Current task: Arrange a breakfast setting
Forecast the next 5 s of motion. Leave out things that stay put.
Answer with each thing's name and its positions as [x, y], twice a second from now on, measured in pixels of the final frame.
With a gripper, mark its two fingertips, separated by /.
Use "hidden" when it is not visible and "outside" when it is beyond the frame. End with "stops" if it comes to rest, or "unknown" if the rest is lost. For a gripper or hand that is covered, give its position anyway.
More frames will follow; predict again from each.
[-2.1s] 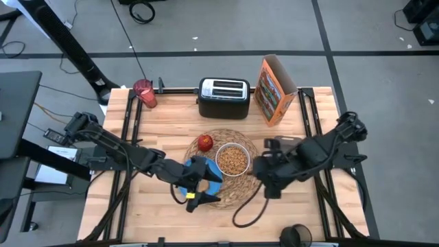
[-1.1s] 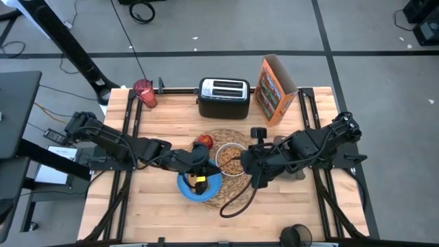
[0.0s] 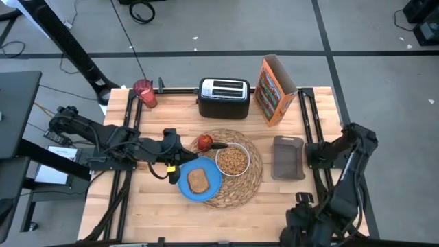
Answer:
metal spoon: [207, 149] [207, 149] [207, 149] [207, 149] [207, 149] [207, 149] [207, 149] [213, 148] [215, 143] [216, 138] [218, 133]
black mesh utensil holder: [296, 237] hidden hidden [295, 235] [302, 228] [305, 223] stops
robot's left gripper: [198, 156]/[198, 157] [198, 157]/[198, 157] [198, 157]/[198, 157] [198, 157]/[198, 157] [198, 157]/[198, 157] [199, 156]/[199, 157] [199, 157]/[199, 157] [206, 157]/[206, 157] [225, 152]/[225, 152] [219, 153]/[219, 153] [221, 141]/[221, 142]
robot's right gripper: [298, 235]/[296, 219] [298, 235]/[294, 221] [294, 231]/[290, 223] [292, 229]/[292, 228] [305, 212]/[305, 211] [305, 213]/[304, 212] [305, 215]/[303, 210] [291, 202]/[290, 195] [240, 169]/[244, 158] [223, 151]/[226, 138] [223, 127]/[226, 117]

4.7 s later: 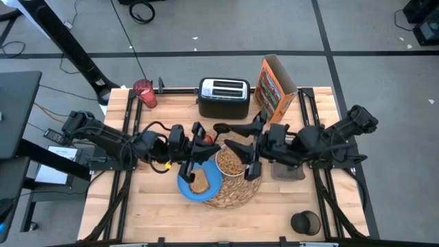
metal spoon: [217, 137] [219, 131] [231, 139] [259, 165] [269, 180] [264, 181] [259, 176] [254, 171] stops
robot's left gripper: [220, 148]/[220, 148] [223, 141]/[223, 141] [224, 141]/[224, 147] [199, 141]/[199, 154] [195, 144]/[195, 156] [195, 146]/[194, 158] [195, 146]/[194, 158] [195, 146]/[194, 158] [195, 146]/[194, 158] [194, 146]/[194, 158] [194, 139]/[194, 150]
robot's right gripper: [223, 140]/[226, 127] [221, 115]/[224, 108] [226, 105]/[226, 104] [249, 134]/[249, 134] [267, 158]/[268, 158] [260, 154]/[260, 153] [253, 153]/[254, 153] [249, 153]/[249, 153] [249, 152]/[250, 152] [249, 153]/[252, 152] [254, 145]/[257, 144]

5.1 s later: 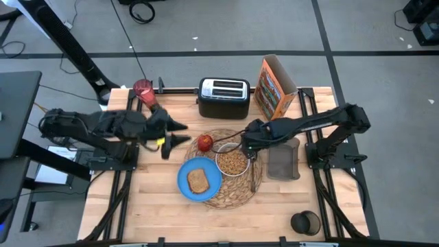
red translucent cup: [145, 93] hidden [145, 93] [145, 93] [145, 95] [144, 97] [145, 99] [154, 104] [187, 114] [209, 135] [216, 137]
grey plastic container: [283, 158] [283, 158] [283, 158] [283, 158] [285, 158] [286, 158] [288, 159] [292, 159] stops
robot's left gripper: [191, 131]/[193, 141] [155, 101]/[164, 106] [145, 90]/[155, 93] [144, 90]/[151, 93] [149, 93]/[150, 93] [152, 98]/[152, 98] [153, 103]/[154, 103] [158, 106]/[159, 107] [182, 120]/[182, 120] [201, 141]/[201, 141] [209, 144]/[209, 145]
robot's right gripper: [254, 143]/[257, 141] [254, 144]/[257, 138] [264, 150]/[263, 141] [270, 152]/[272, 142] [276, 157]/[279, 149] [262, 155]/[262, 146] [269, 160]/[269, 152] [265, 152]/[264, 144] [232, 144]/[233, 126] [214, 144]/[214, 124] [213, 152]/[212, 133]

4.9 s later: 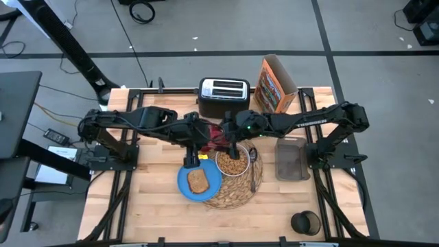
red translucent cup: [215, 137] [219, 137] [223, 138] [224, 138] [221, 136] [242, 129] [252, 120] stops
robot's left gripper: [206, 144]/[206, 144] [212, 145]/[212, 145] [214, 147]/[214, 148] [214, 145]/[214, 147] [200, 135]/[201, 148] [193, 119]/[195, 131] [197, 114]/[201, 125] [199, 117]/[202, 127] [199, 122]/[201, 133] stops
robot's right gripper: [213, 150]/[212, 130] [214, 153]/[212, 135] [218, 155]/[216, 137] [217, 151]/[215, 135] [223, 152]/[221, 136] [240, 142]/[242, 127] [245, 131]/[253, 120] [242, 125]/[252, 115] stops

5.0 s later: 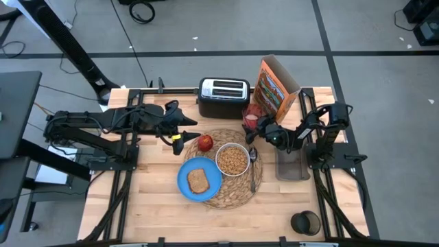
robot's left gripper: [198, 124]/[201, 134] [198, 124]/[200, 135] [198, 124]/[200, 135] [198, 123]/[201, 133] [199, 123]/[201, 134] [198, 123]/[201, 134] [198, 124]/[201, 134] [197, 124]/[200, 135] [205, 124]/[207, 135] [231, 115]/[231, 126] [243, 117]/[242, 127]
robot's right gripper: [242, 124]/[253, 115] [241, 124]/[252, 114] [241, 126]/[252, 116] [245, 131]/[255, 120] [245, 131]/[254, 121] [245, 132]/[254, 121] [244, 130]/[253, 119] [243, 128]/[253, 117] [242, 130]/[250, 117] [242, 129]/[251, 118] [243, 126]/[252, 114]

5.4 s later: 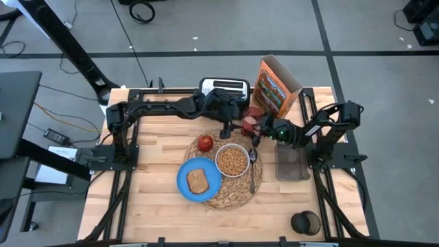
robot's left gripper: [244, 118]/[243, 128] [245, 119]/[244, 129] [244, 120]/[243, 130] [244, 118]/[243, 128] [241, 117]/[240, 127] [231, 117]/[230, 126] [212, 114]/[213, 120] [206, 131]/[206, 137] [188, 133]/[188, 139] [178, 133]/[178, 140] [175, 135]/[175, 141]
robot's right gripper: [243, 129]/[251, 116] [244, 134]/[251, 121] [246, 135]/[253, 122] [251, 135]/[258, 122] [257, 136]/[262, 123] [259, 142]/[261, 130] [262, 147]/[261, 143] [253, 143]/[252, 141] [264, 142]/[263, 139] [272, 142]/[271, 140] [273, 139]/[273, 136]

